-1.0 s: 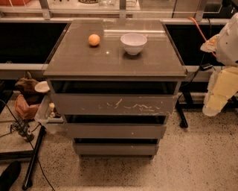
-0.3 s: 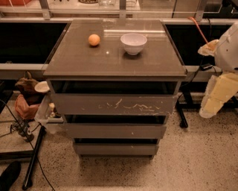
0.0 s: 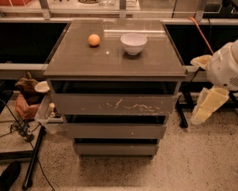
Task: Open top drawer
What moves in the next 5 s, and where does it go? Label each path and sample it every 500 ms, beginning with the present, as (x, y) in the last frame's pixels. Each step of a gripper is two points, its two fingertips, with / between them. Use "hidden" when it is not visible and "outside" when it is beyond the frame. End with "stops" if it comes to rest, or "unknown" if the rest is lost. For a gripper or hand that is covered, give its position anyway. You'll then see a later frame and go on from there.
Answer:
robot gripper: (191, 62)/(194, 122) (180, 74)/(181, 127) (178, 75)/(178, 127) (168, 79)/(168, 126) (157, 82)/(158, 125) (144, 86)/(146, 125) (135, 89)/(138, 125) (131, 89)/(134, 125) (131, 89)/(134, 125) (130, 91)/(135, 126) (130, 92)/(134, 128)

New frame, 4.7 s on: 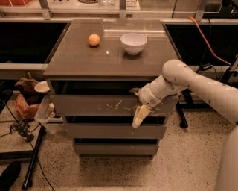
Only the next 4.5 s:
gray scratched drawer: (114, 102) (114, 103) (114, 105) (114, 108) (114, 110) (114, 110) (113, 113) (113, 115) (113, 117) (113, 119)
orange can: hidden hidden hidden hidden hidden hidden (93, 75) (92, 76) (92, 79) (92, 82)
robot gripper: (130, 91)/(135, 126) (130, 93)/(134, 128) (130, 99)/(133, 136) (129, 107)/(132, 145) (128, 111)/(131, 151) (128, 113)/(131, 152) (128, 119)/(131, 162) (127, 120)/(129, 166) (125, 125)/(127, 174) (128, 125)/(131, 176)

